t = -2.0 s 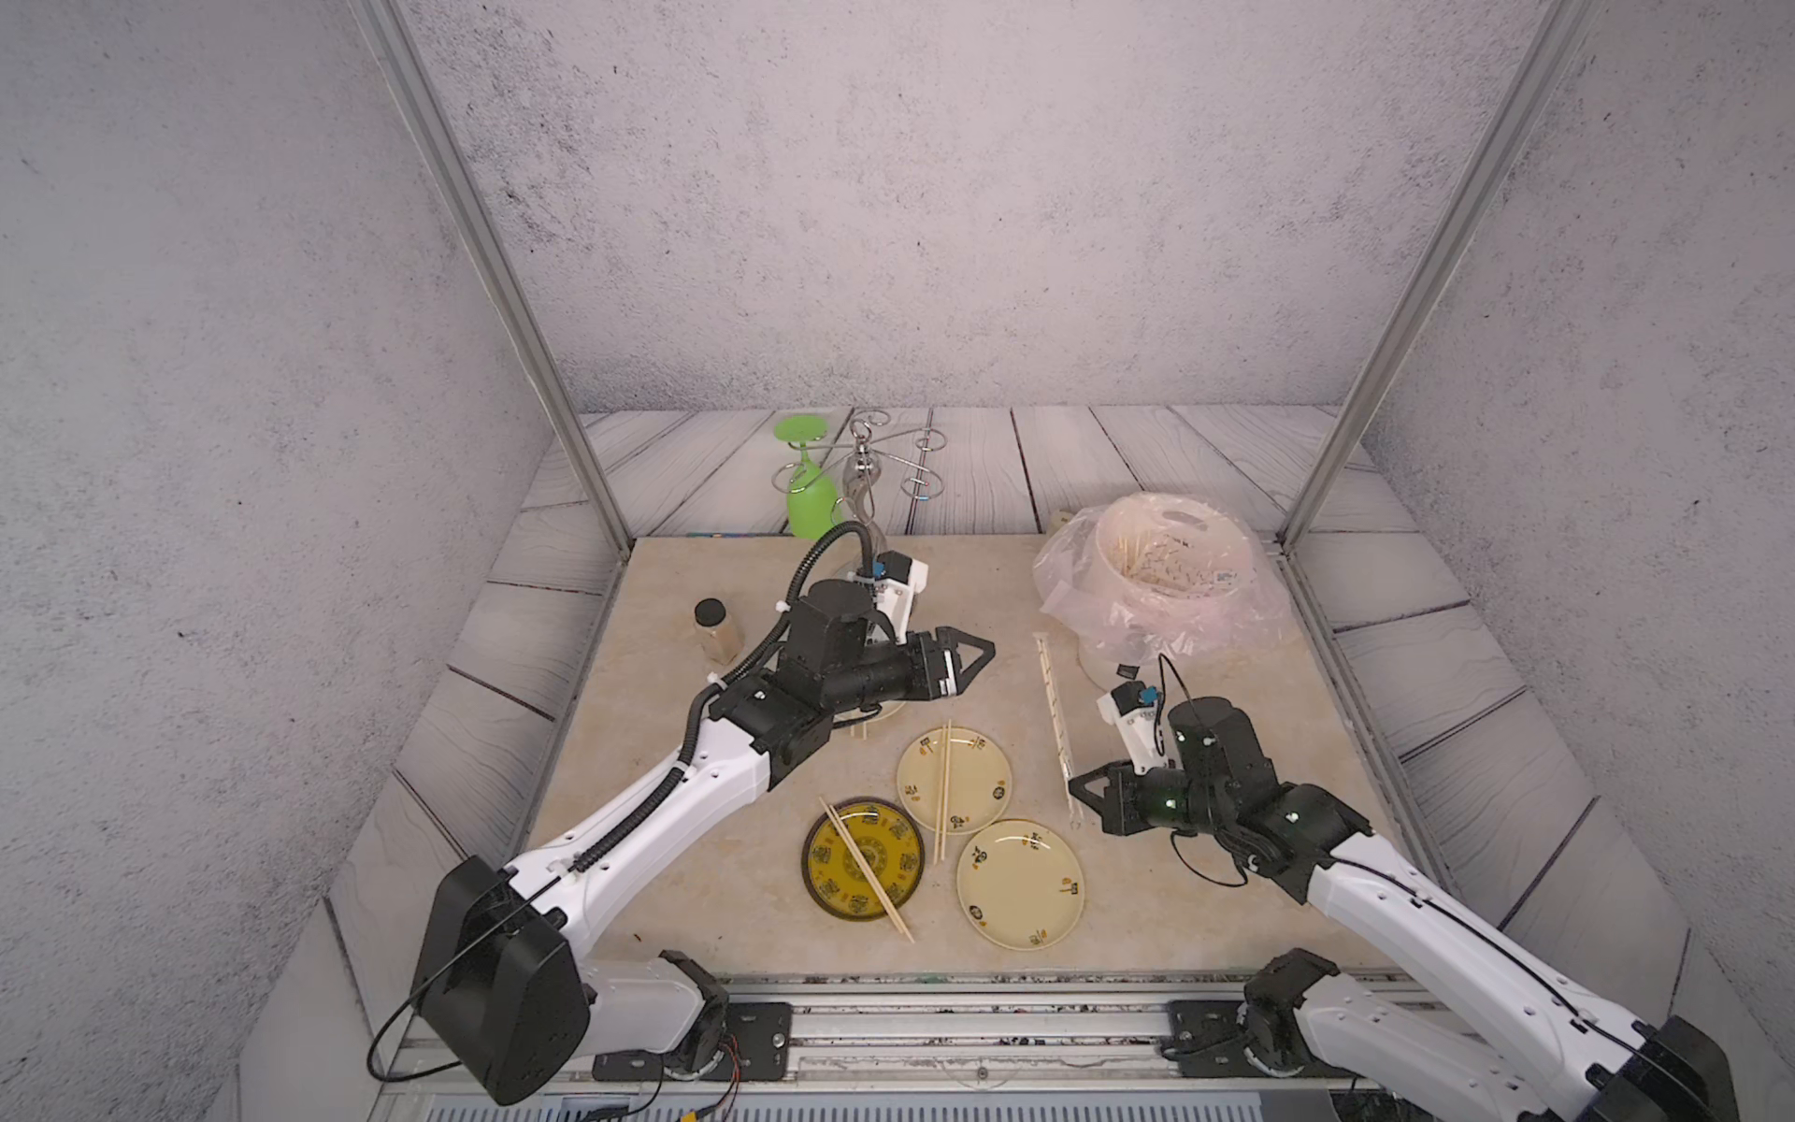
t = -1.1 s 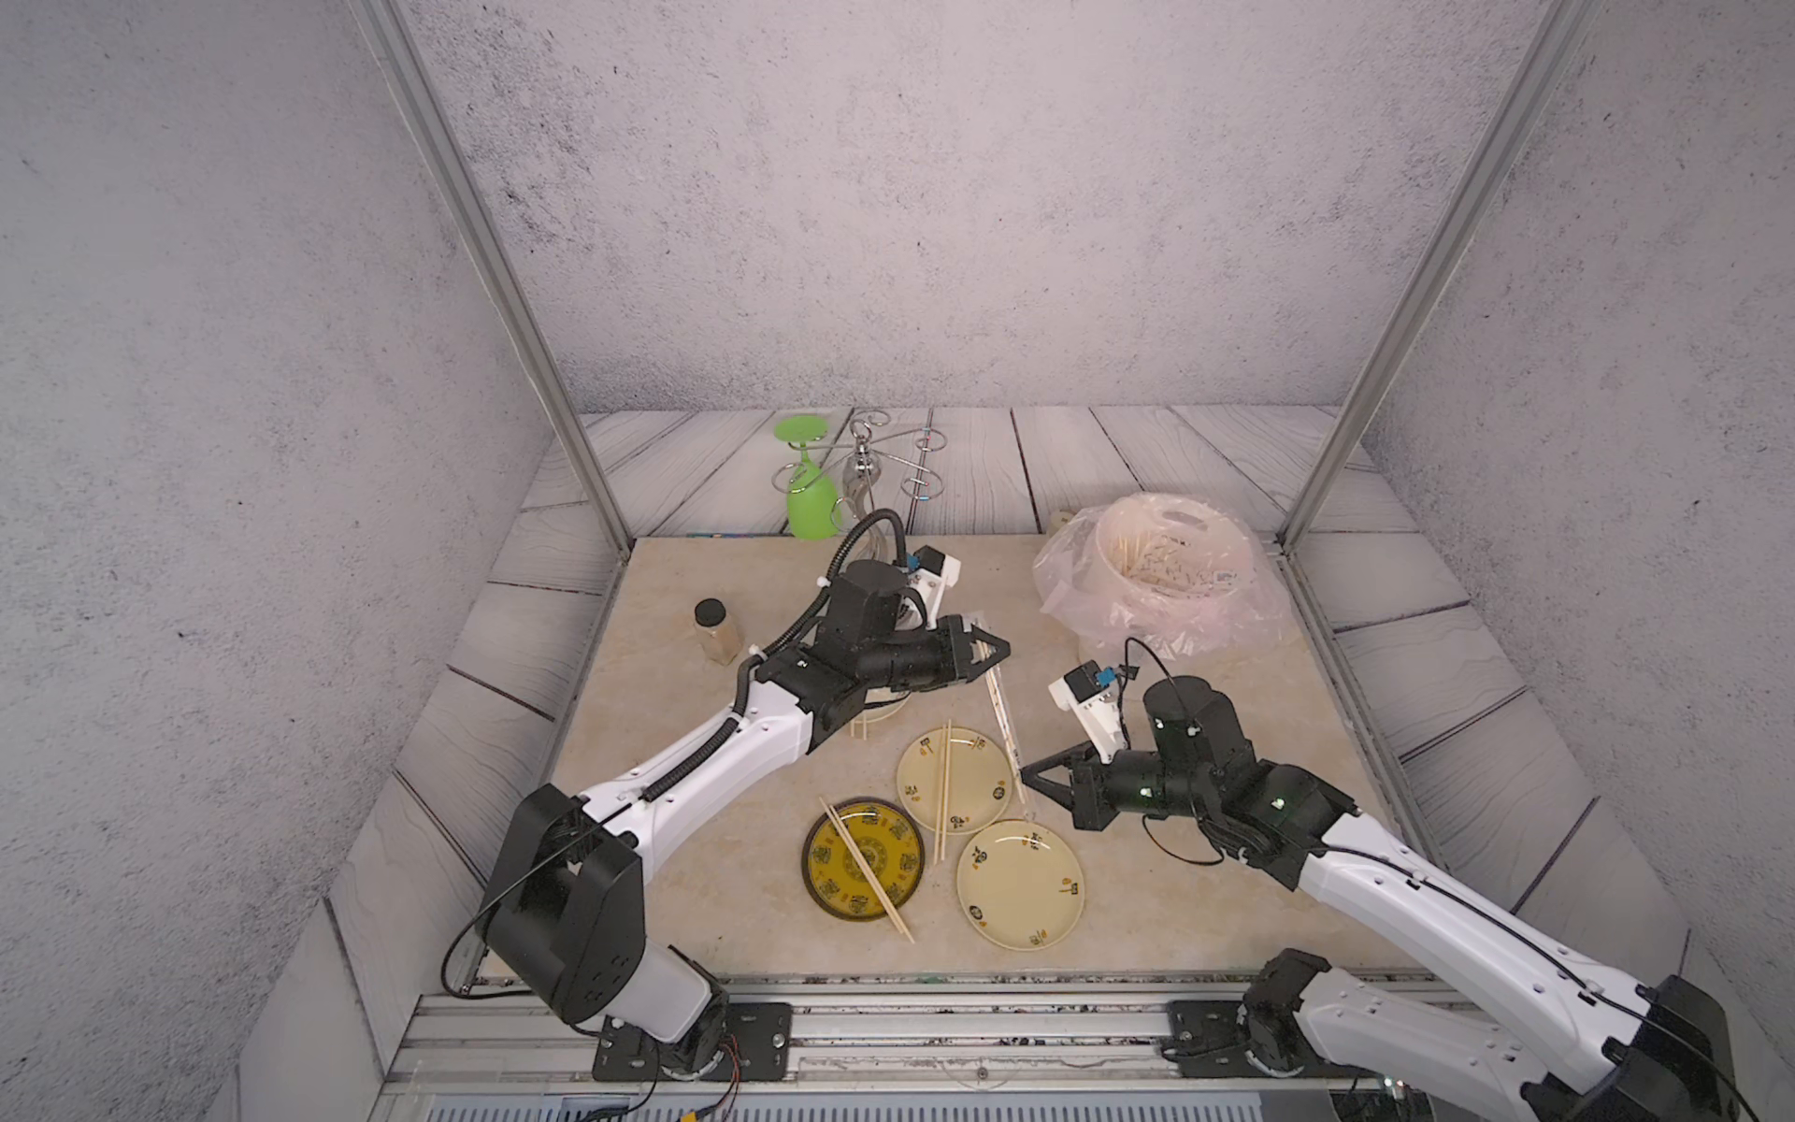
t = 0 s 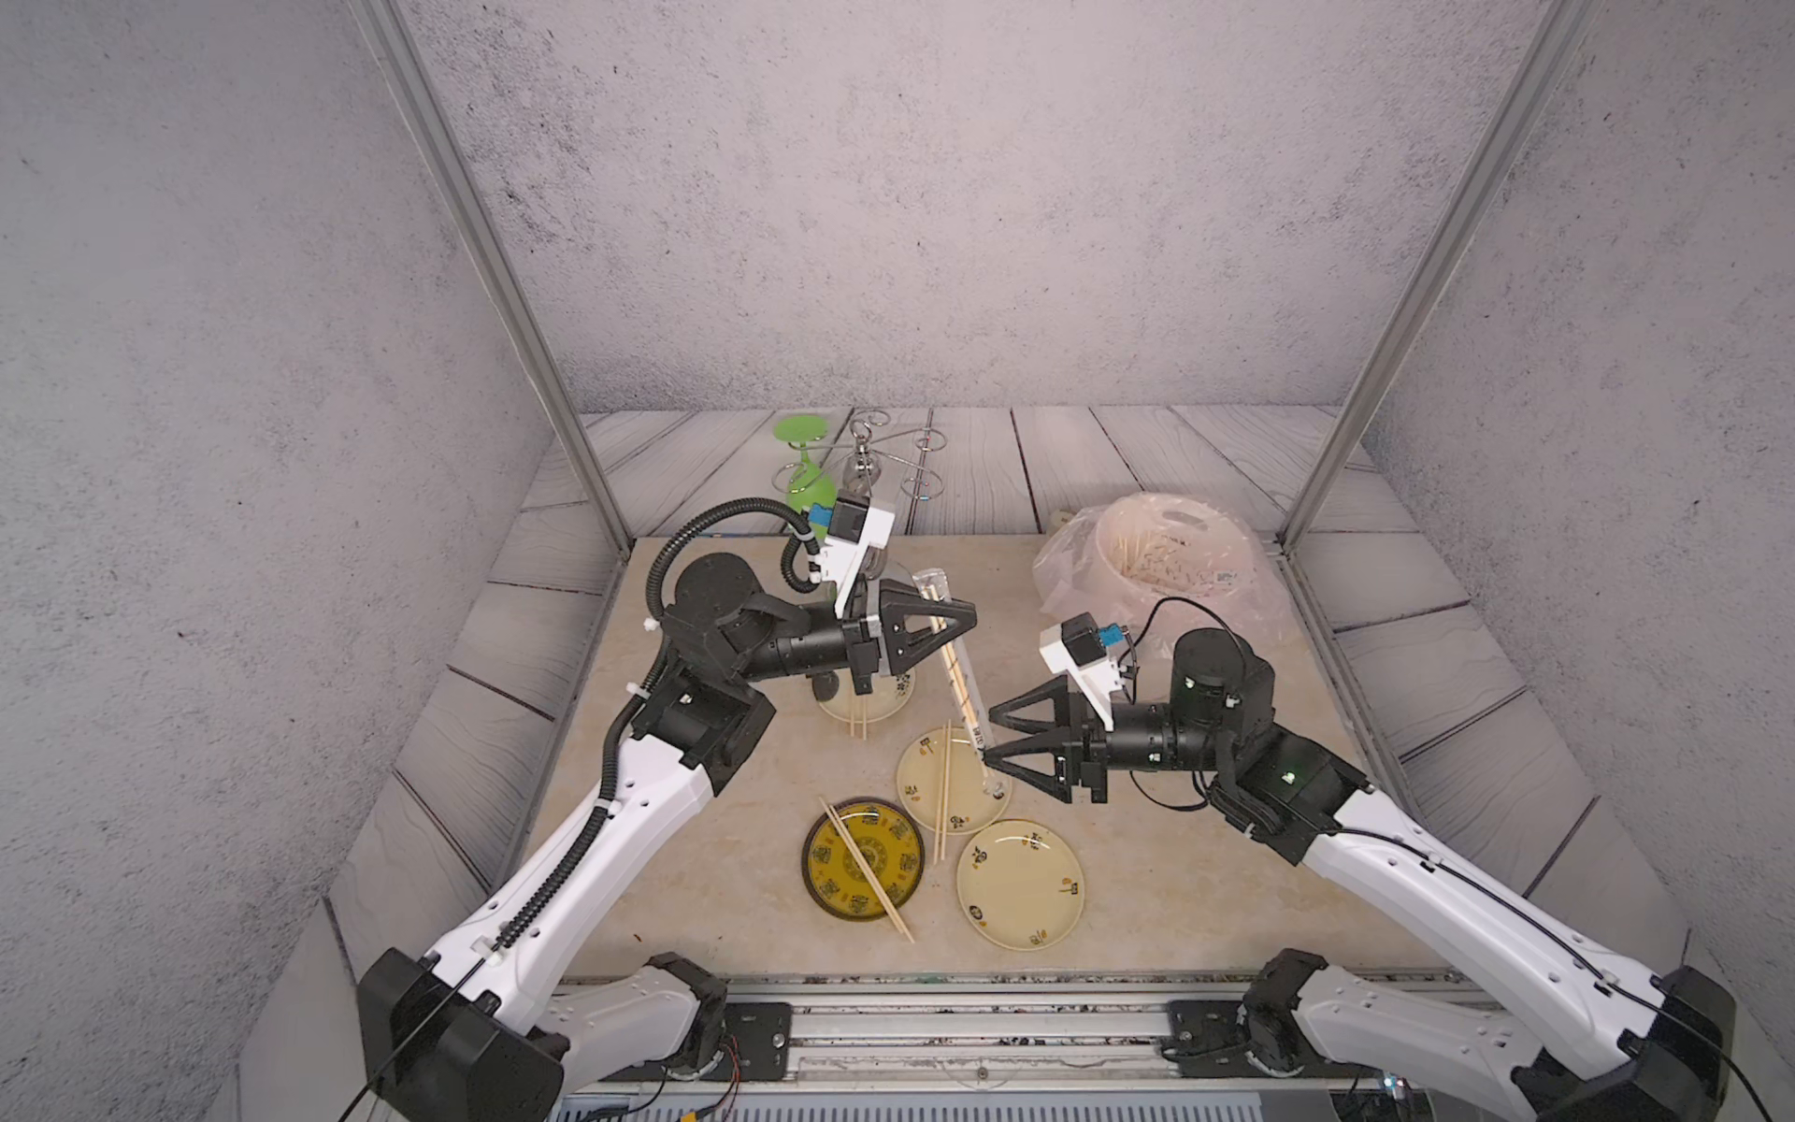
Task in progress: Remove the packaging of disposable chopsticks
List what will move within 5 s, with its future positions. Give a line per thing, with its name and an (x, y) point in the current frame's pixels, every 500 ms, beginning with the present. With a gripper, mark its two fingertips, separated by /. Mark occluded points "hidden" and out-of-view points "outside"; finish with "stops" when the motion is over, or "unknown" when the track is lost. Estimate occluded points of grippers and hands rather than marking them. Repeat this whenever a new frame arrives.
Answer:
pair of wooden chopsticks: (959, 668) (959, 668) (960, 683) (962, 688) (957, 686) (927, 659) (886, 622) (872, 604) (874, 574) (935, 497) (977, 568)
clear plastic chopstick wrapper: (959, 670) (959, 670) (957, 680) (959, 685) (955, 684) (927, 663) (886, 627) (872, 607) (872, 591) (922, 562) (955, 612)
robot's left gripper: (973, 612)/(974, 614) (955, 597)/(960, 613) (906, 558)/(916, 573) (919, 570)/(925, 585) (927, 583)/(927, 584) (895, 538)/(896, 539) (857, 505)/(859, 505) (845, 498)/(847, 498) (874, 515)/(875, 516) (894, 566)/(895, 566) (820, 537)/(850, 557)
robot's right gripper: (984, 757)/(989, 719) (951, 760)/(951, 757) (956, 779)/(956, 776) (959, 779)/(959, 777) (960, 780)/(960, 777) (924, 753)/(925, 752) (868, 703)/(869, 703) (854, 680)/(855, 681) (841, 630)/(842, 630) (886, 578)/(888, 579) (956, 649)/(957, 648)

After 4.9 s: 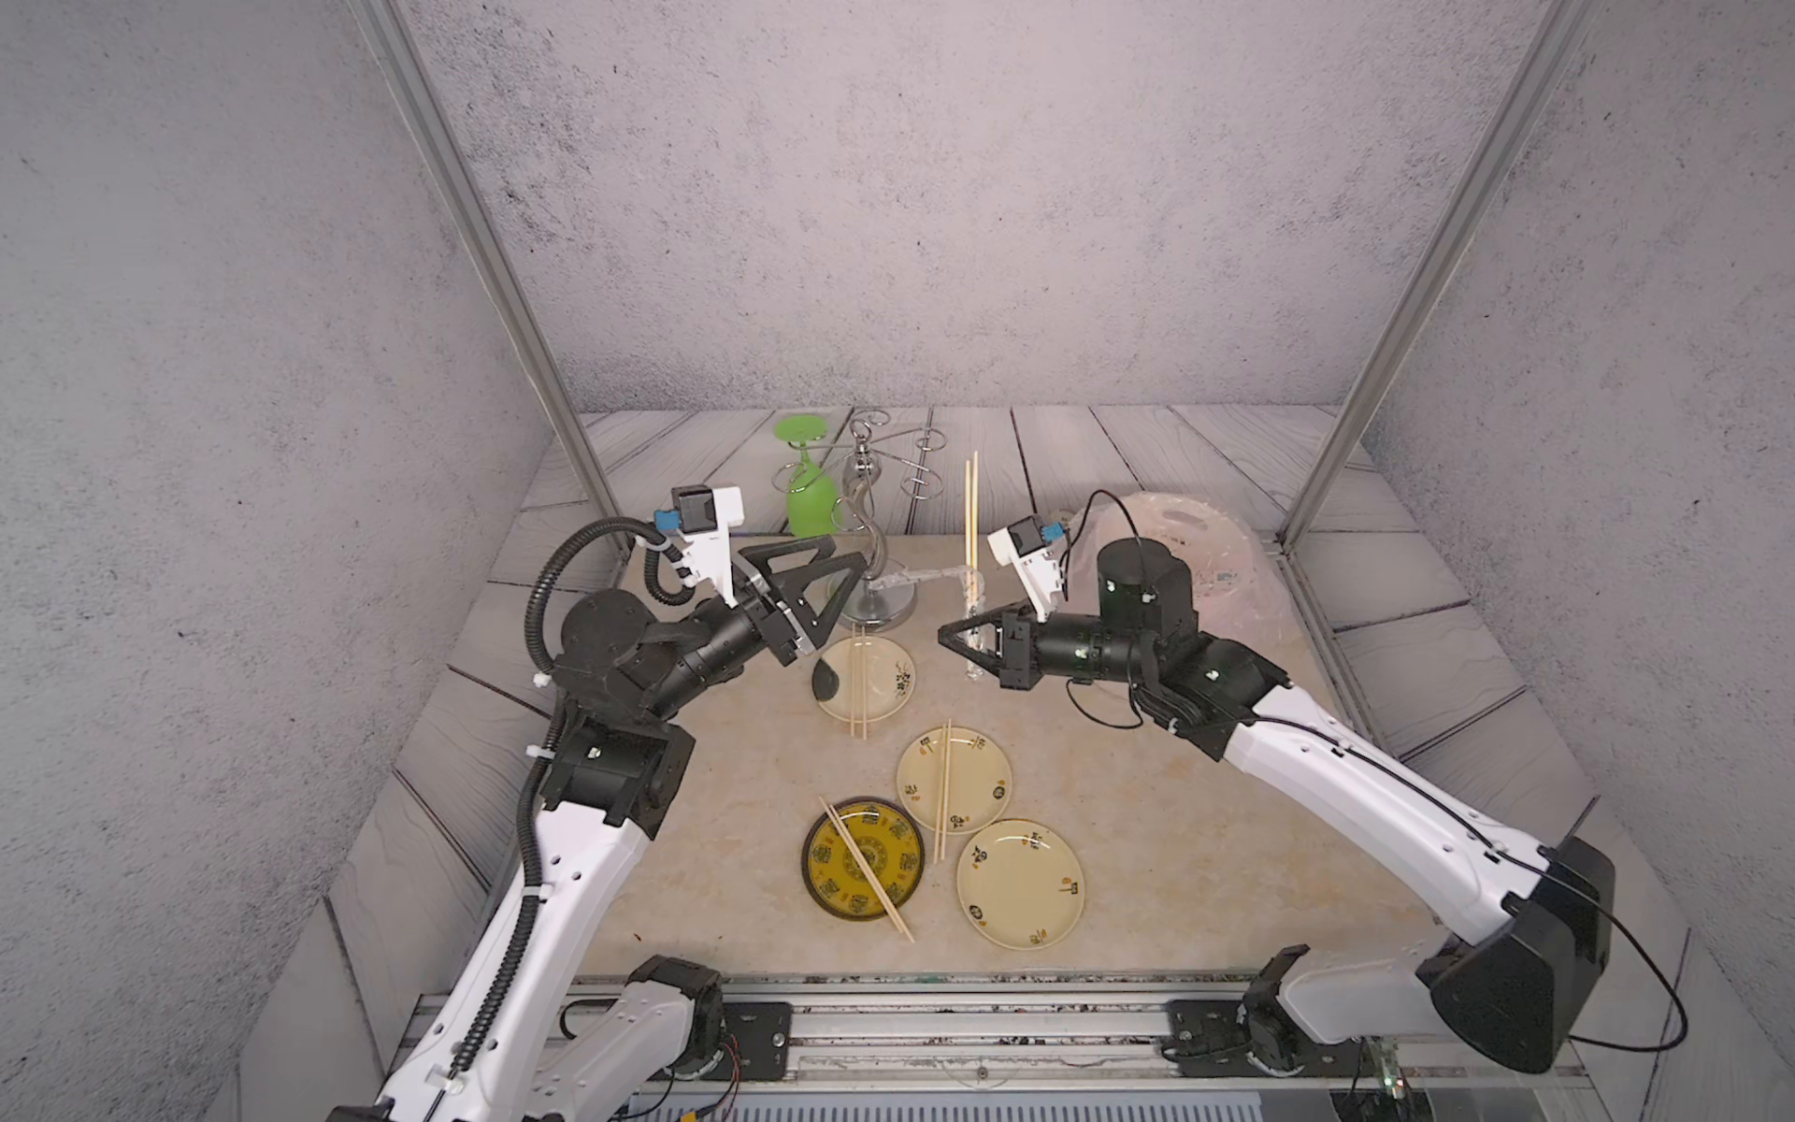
pair of wooden chopsticks: (973, 555) (990, 617) (976, 634) (956, 642) (947, 638) (923, 621) (917, 615) (874, 597) (850, 600) (855, 614) (855, 614)
clear plastic chopstick wrapper: (951, 597) (970, 670) (959, 690) (945, 698) (936, 694) (920, 664) (917, 656) (1007, 653) hidden hidden hidden
robot's left gripper: (832, 541)/(861, 558) (862, 537)/(877, 558) (934, 576)/(937, 592) (955, 601)/(956, 615) (955, 613)/(956, 615) (908, 579)/(909, 582) (909, 575)/(910, 576) (878, 563)/(880, 565) (841, 566)/(843, 567) (851, 582)/(854, 585) (851, 581)/(854, 583)
robot's right gripper: (939, 637)/(941, 636) (974, 705)/(976, 702) (961, 723)/(961, 720) (947, 736)/(948, 733) (945, 734)/(946, 727) (968, 748)/(978, 715) (972, 726)/(976, 717) (1024, 696)/(1026, 695) (1253, 550)/(1255, 550) (1323, 515)/(1325, 514) (1284, 540)/(1293, 535)

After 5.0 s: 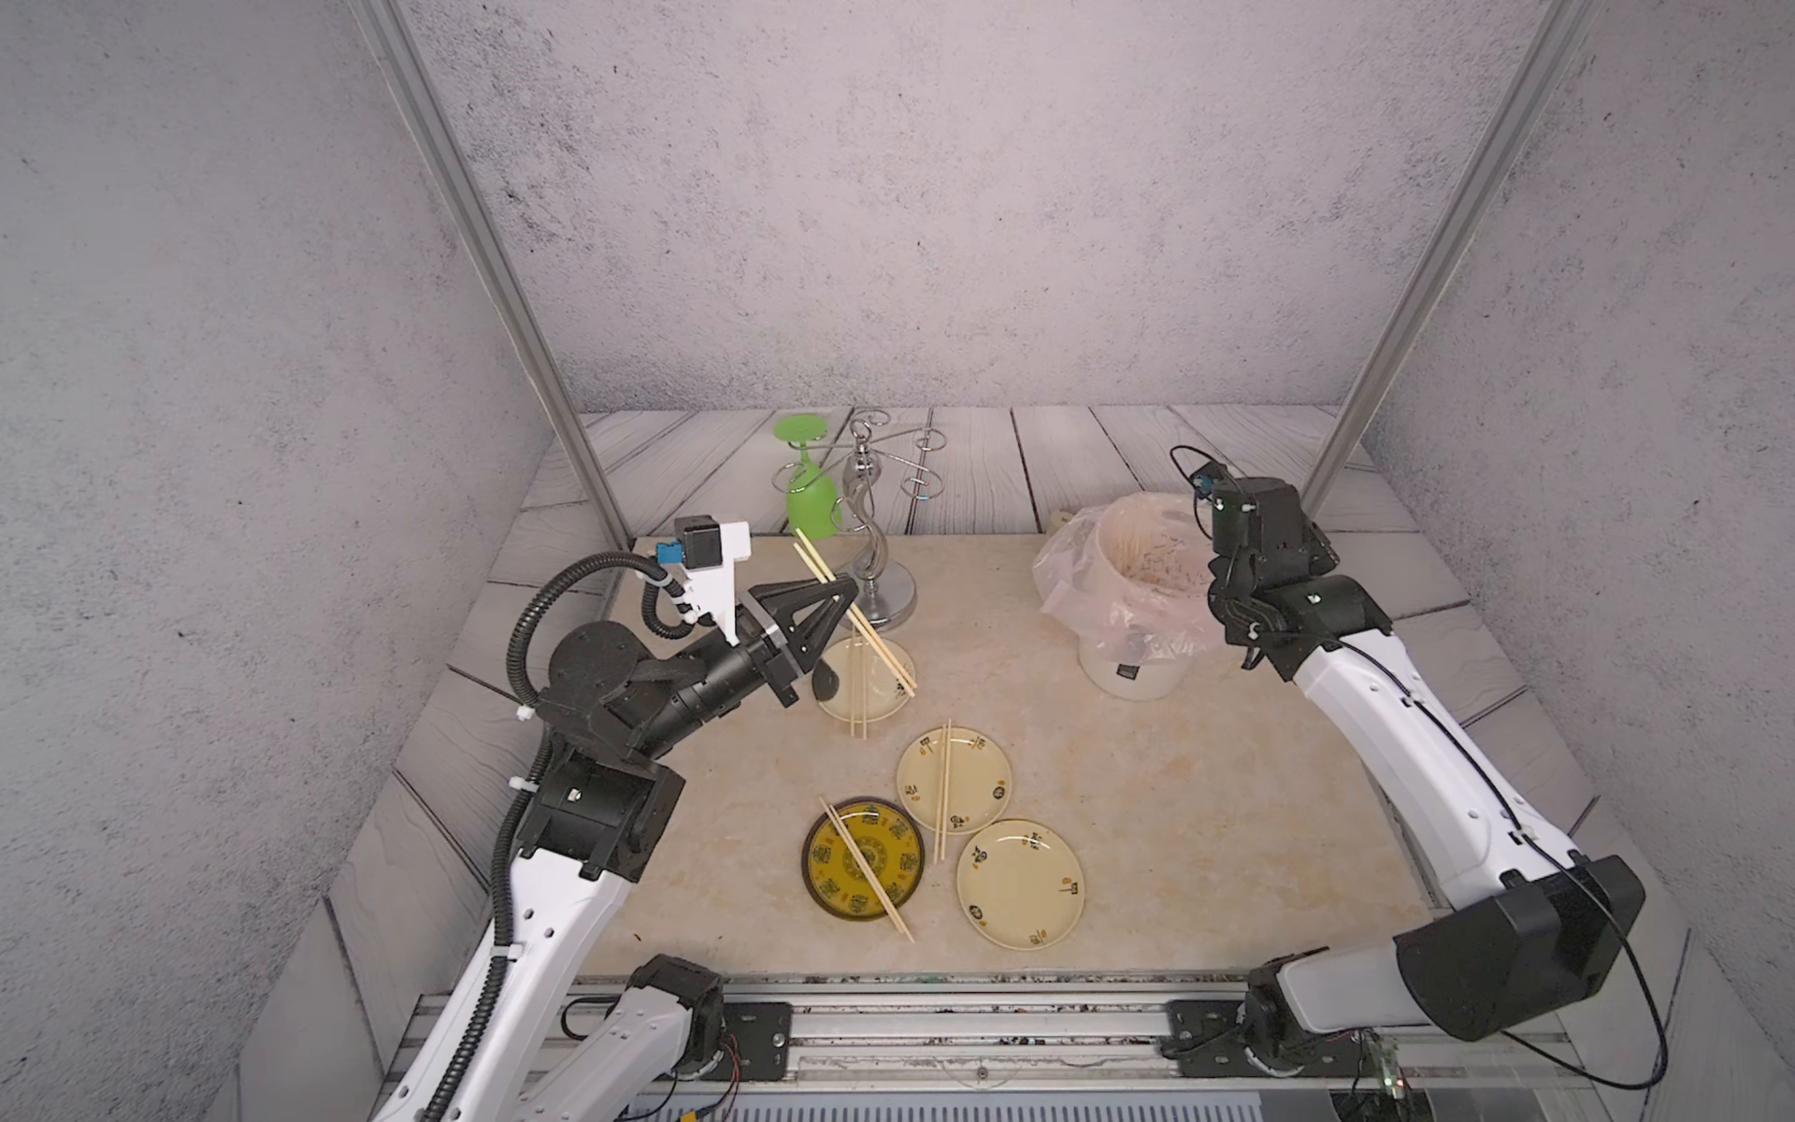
robot's right gripper: (1284, 540)/(1293, 535) (1224, 563)/(1282, 533) (1170, 545)/(1229, 521) (1150, 559)/(1220, 543) (1174, 575)/(1257, 571) (1240, 592)/(1323, 591) (1257, 609)/(1343, 608) (1228, 661)/(1315, 664) (1201, 652)/(1285, 661) (1200, 531)/(1284, 542) (1126, 494)/(1200, 498)

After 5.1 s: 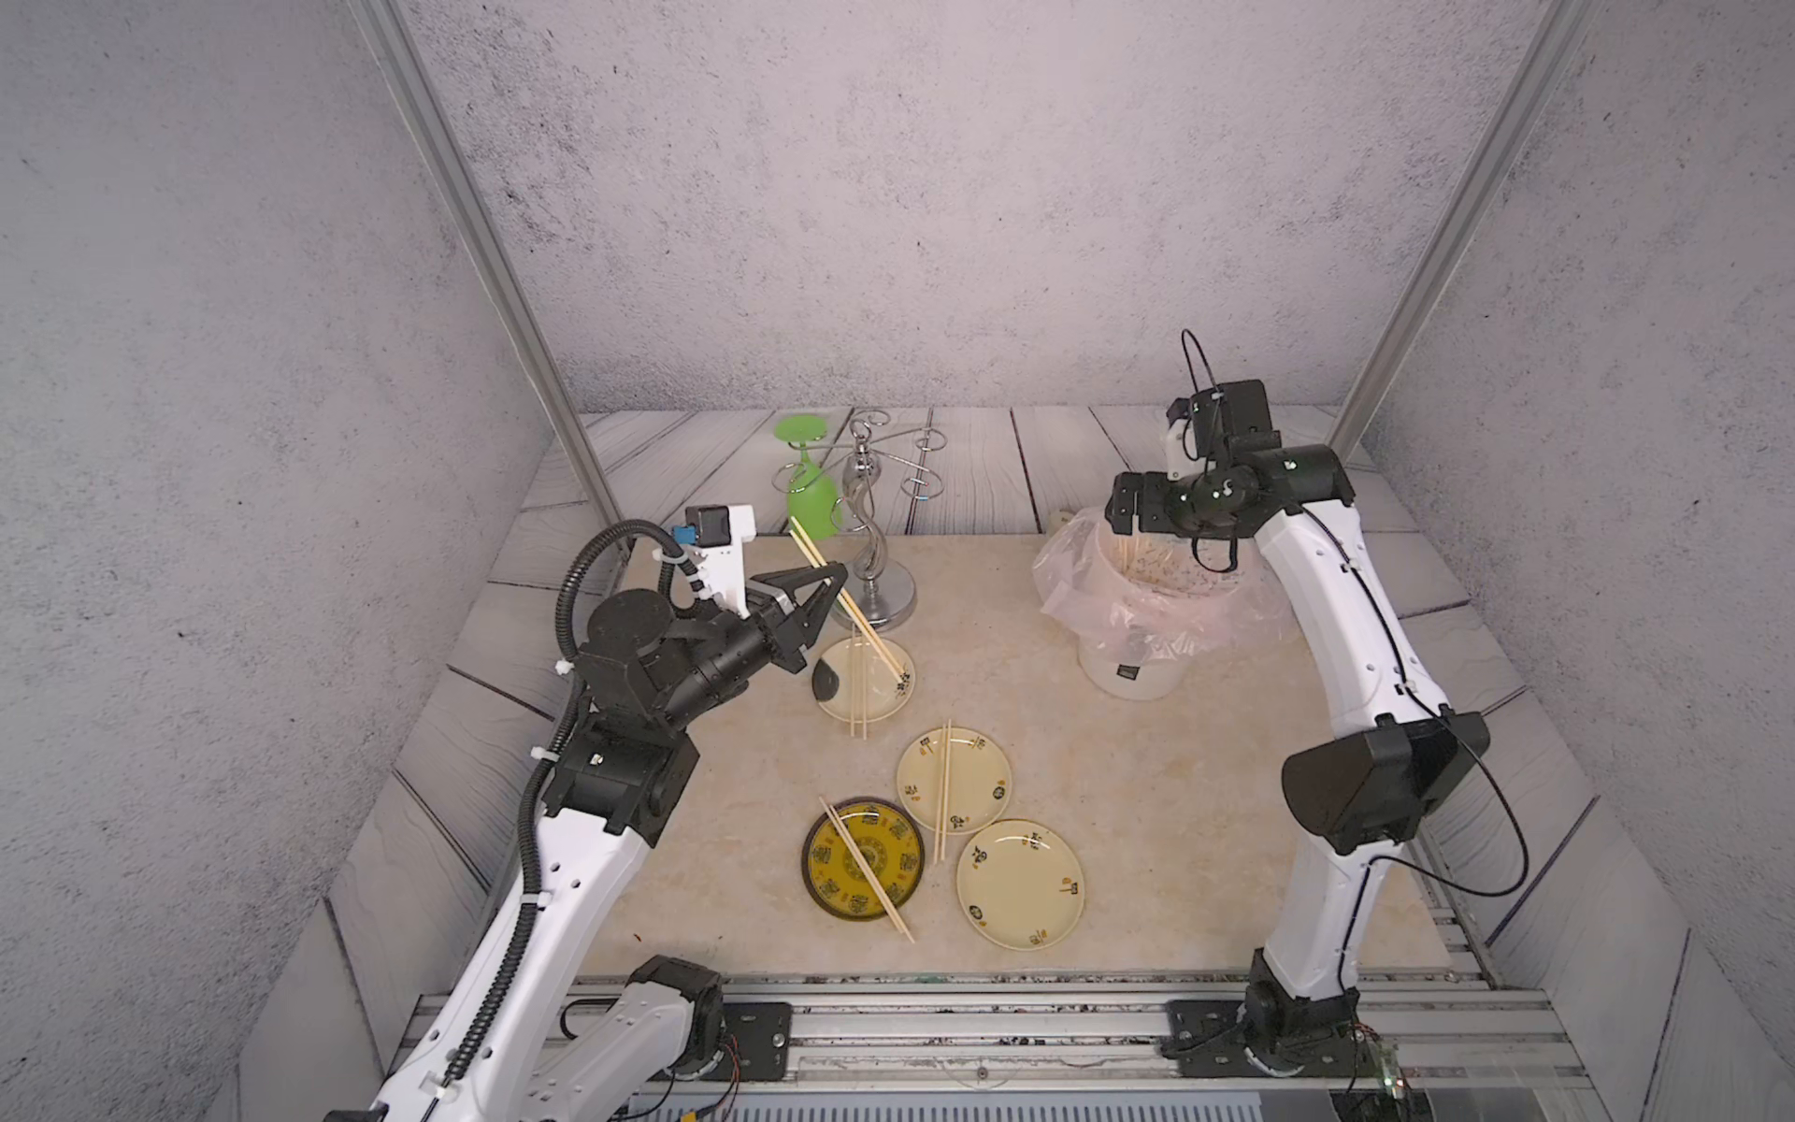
pair of wooden chopsticks: (847, 603) (853, 603) (875, 603) (926, 637) (926, 653) (970, 738) (1036, 844) (1033, 865) (1032, 881) stops
robot's left gripper: (840, 568)/(842, 568) (843, 567)/(846, 567) (870, 566)/(872, 567) (927, 600)/(928, 601) (927, 603)/(928, 604) (885, 582)/(909, 604) (861, 584)/(893, 605) stops
robot's right gripper: (1111, 511)/(1184, 516) (1128, 477)/(1204, 481) (1036, 566)/(1074, 543) (922, 659)/(936, 635) (910, 660)/(911, 658) (950, 744)/(952, 743) (1042, 883)/(1045, 883) (1024, 877)/(1027, 878) (1021, 886)/(1023, 886) stops

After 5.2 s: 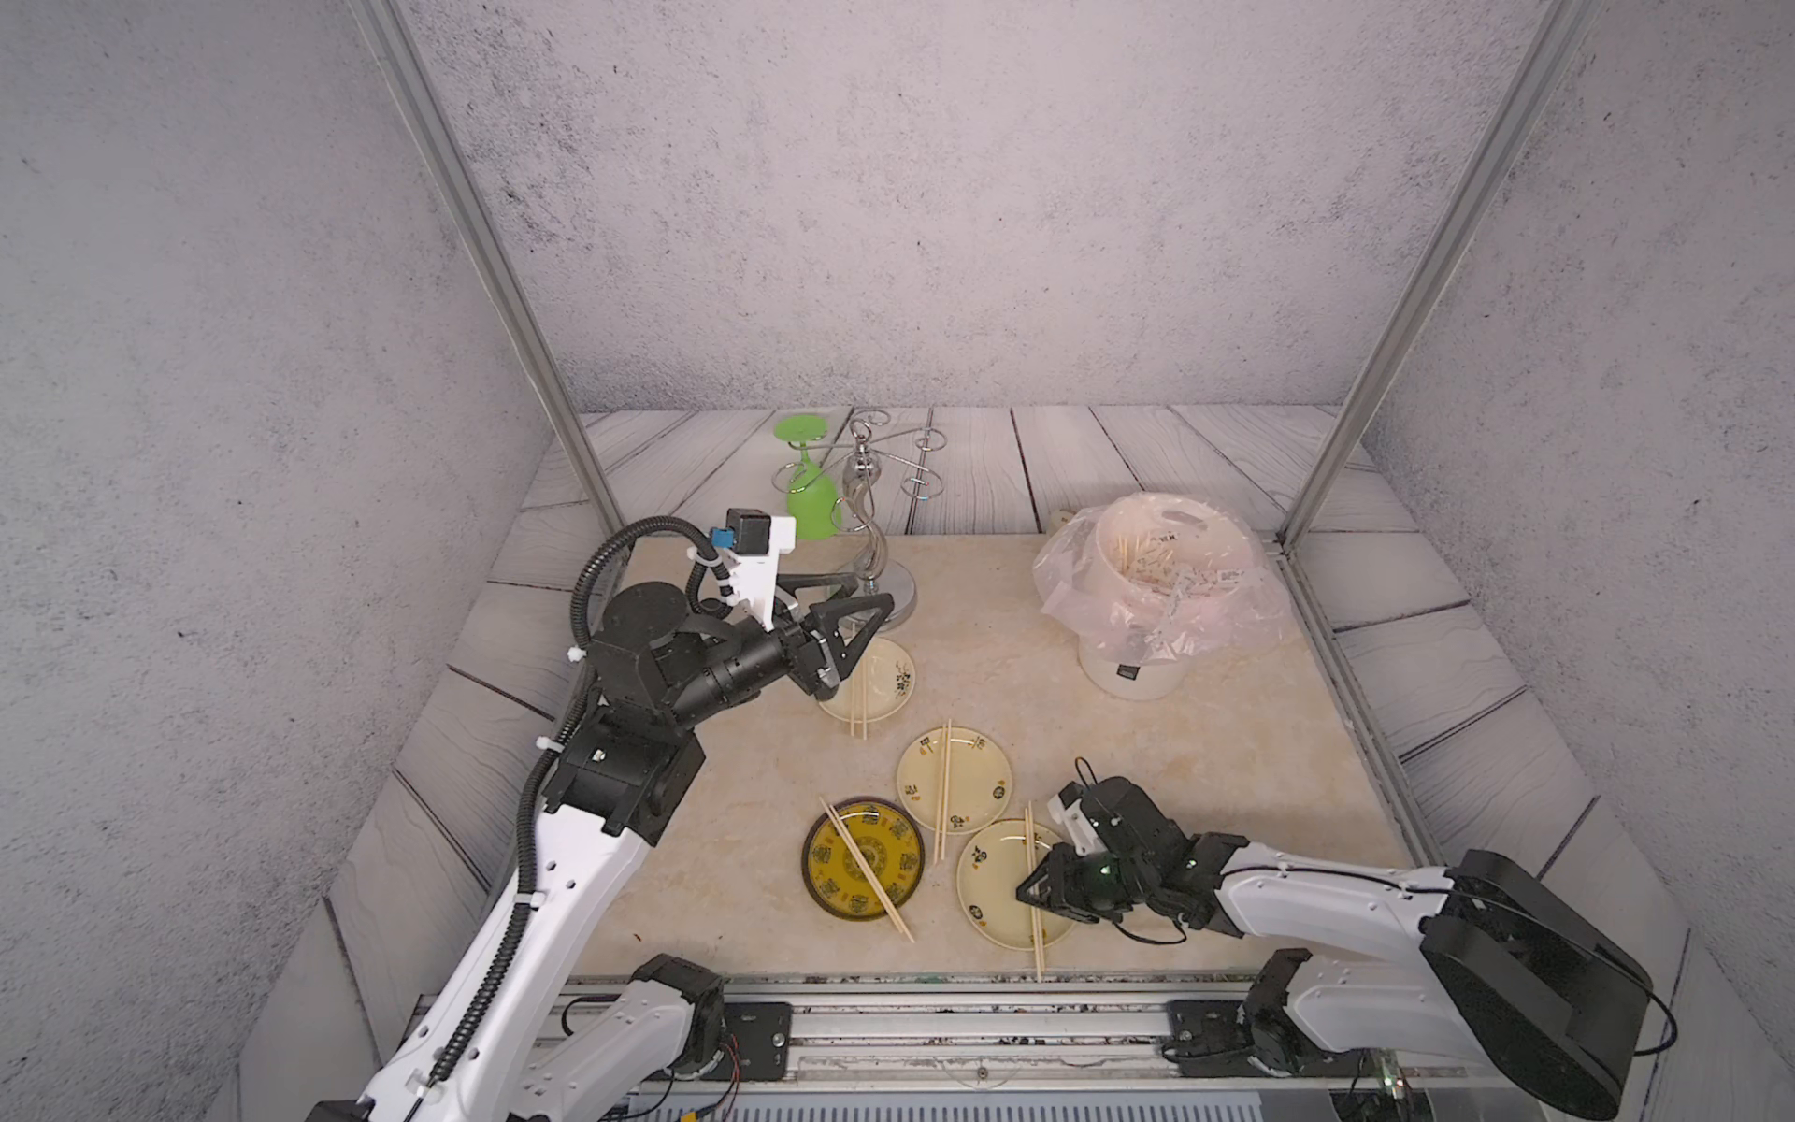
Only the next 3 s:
robot's left gripper: (857, 580)/(890, 599) (855, 579)/(889, 598) (789, 593)/(836, 597) (693, 686)/(745, 677) (686, 703)/(738, 697) (667, 693)/(736, 681) (683, 688)/(752, 682)
robot's right gripper: (1020, 895)/(1032, 899) (1027, 894)/(1051, 903) (1081, 840)/(1114, 846) (1170, 728)/(1243, 736) (1233, 712)/(1302, 731) (1197, 671)/(1270, 686) (1195, 678)/(1267, 692)

